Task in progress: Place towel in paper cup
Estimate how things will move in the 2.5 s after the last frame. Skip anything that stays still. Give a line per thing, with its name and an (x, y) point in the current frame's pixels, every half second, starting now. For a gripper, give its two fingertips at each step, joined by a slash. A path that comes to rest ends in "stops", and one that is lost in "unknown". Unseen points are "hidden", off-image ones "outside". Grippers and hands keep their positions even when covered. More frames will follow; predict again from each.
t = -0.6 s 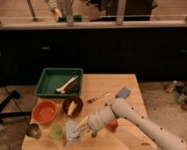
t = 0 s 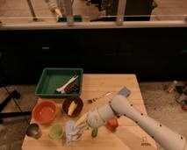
robot's right gripper: (75, 130)/(74, 129) (76, 130)/(75, 129) (76, 130)/(75, 129) (76, 130)/(75, 129) (77, 132)/(73, 127) (82, 137)/(70, 121)

